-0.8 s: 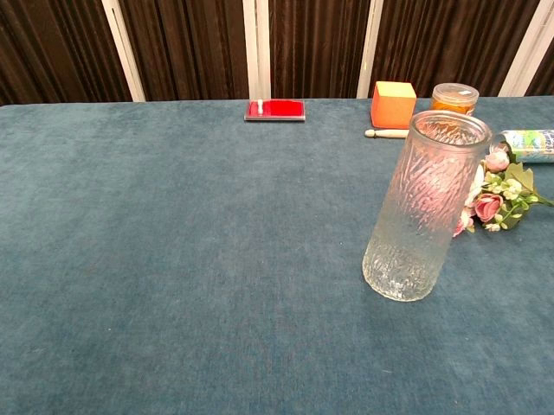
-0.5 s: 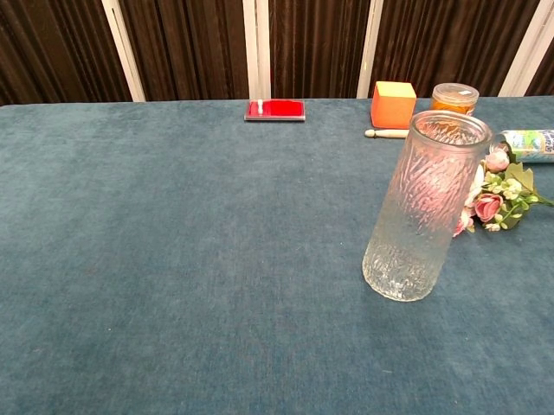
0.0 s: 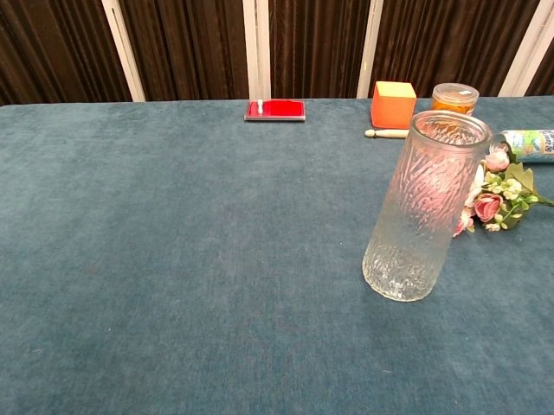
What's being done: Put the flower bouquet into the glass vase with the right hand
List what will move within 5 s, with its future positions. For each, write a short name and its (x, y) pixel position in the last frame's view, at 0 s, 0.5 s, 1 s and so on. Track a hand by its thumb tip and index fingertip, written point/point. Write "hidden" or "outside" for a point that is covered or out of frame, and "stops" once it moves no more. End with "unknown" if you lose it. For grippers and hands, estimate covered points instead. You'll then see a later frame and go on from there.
pink flower bouquet: (483, 188) (483, 188) (483, 188) (483, 188) (483, 188) (483, 188) (486, 170) (499, 101) (529, 59) (490, 27) (452, 40)
right five-fingered robot hand: outside outside outside (532, 208)/(500, 127) (492, 218)/(456, 147) (474, 217)/(445, 162) (476, 183)/(458, 150) (492, 111)/(480, 77) outside outside outside

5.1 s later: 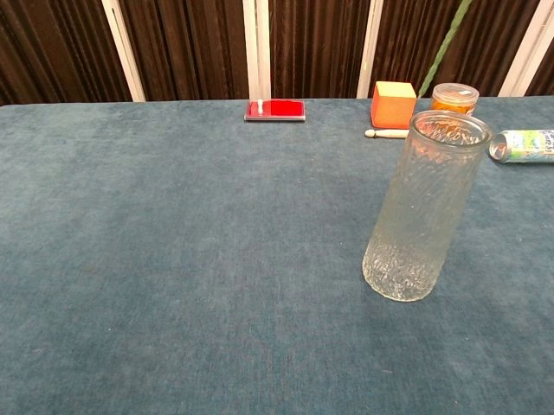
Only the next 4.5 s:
pink flower bouquet: (446, 45) (443, 57) (459, 54) (476, 52) (488, 52) (484, 60) (461, 68) (449, 72) stops
right five-fingered robot hand: outside outside outside outside outside outside (518, 50)/(480, 17) (527, 29)/(503, 8) outside outside

